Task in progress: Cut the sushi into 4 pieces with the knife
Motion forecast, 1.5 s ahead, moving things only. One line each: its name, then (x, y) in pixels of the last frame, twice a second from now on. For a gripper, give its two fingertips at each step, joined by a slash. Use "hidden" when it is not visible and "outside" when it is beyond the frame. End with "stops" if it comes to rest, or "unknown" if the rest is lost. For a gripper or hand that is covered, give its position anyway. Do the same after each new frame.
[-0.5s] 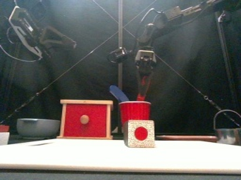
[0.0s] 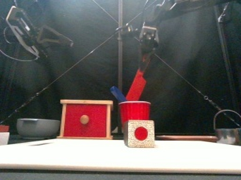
red plastic knife: (136, 86) (136, 49) (134, 52) (126, 59)
left gripper: (73, 42)/(71, 46) (72, 39)/(71, 43) (81, 29)/(85, 42) (94, 47)/(91, 59)
right gripper: (143, 72)/(141, 70) (151, 38)/(149, 36) (155, 47)/(154, 44) (147, 52)/(147, 49)

